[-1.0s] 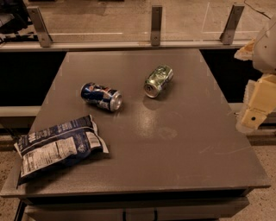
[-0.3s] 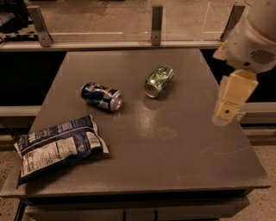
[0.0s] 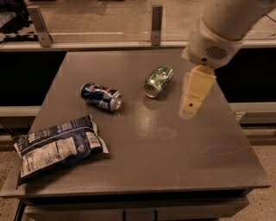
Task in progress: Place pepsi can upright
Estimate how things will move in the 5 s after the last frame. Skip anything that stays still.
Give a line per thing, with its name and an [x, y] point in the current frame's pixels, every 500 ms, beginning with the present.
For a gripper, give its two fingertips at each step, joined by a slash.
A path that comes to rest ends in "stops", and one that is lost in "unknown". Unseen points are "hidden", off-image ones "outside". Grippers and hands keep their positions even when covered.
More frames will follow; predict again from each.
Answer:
blue Pepsi can: [101, 97] [101, 97] [101, 97] [101, 97] [101, 97] [102, 96] [103, 96] [105, 95] [106, 94] [121, 86] [142, 72]
robot gripper: [186, 117]/[182, 56] [139, 109]/[141, 56] [97, 110]/[103, 59] [82, 113]/[95, 65] [76, 114]/[92, 68] [80, 113]/[94, 72] [91, 110]/[102, 86] [93, 108]/[103, 86] [95, 107]/[105, 87] [108, 98]/[115, 79] [126, 82]/[133, 62]

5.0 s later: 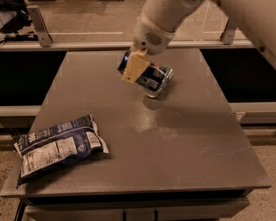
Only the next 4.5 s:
blue Pepsi can: [142, 72] [150, 71] [152, 72] [157, 77] [176, 88] [177, 102] [178, 111] [178, 116] stops
robot gripper: [126, 82]/[133, 62] [135, 80]/[139, 58] [137, 79]/[140, 58] [143, 83]/[144, 60] [165, 93]/[162, 68] [168, 107]/[165, 82] [170, 116]/[166, 91] [172, 124]/[166, 96] [182, 140]/[169, 88] [199, 145]/[189, 82]

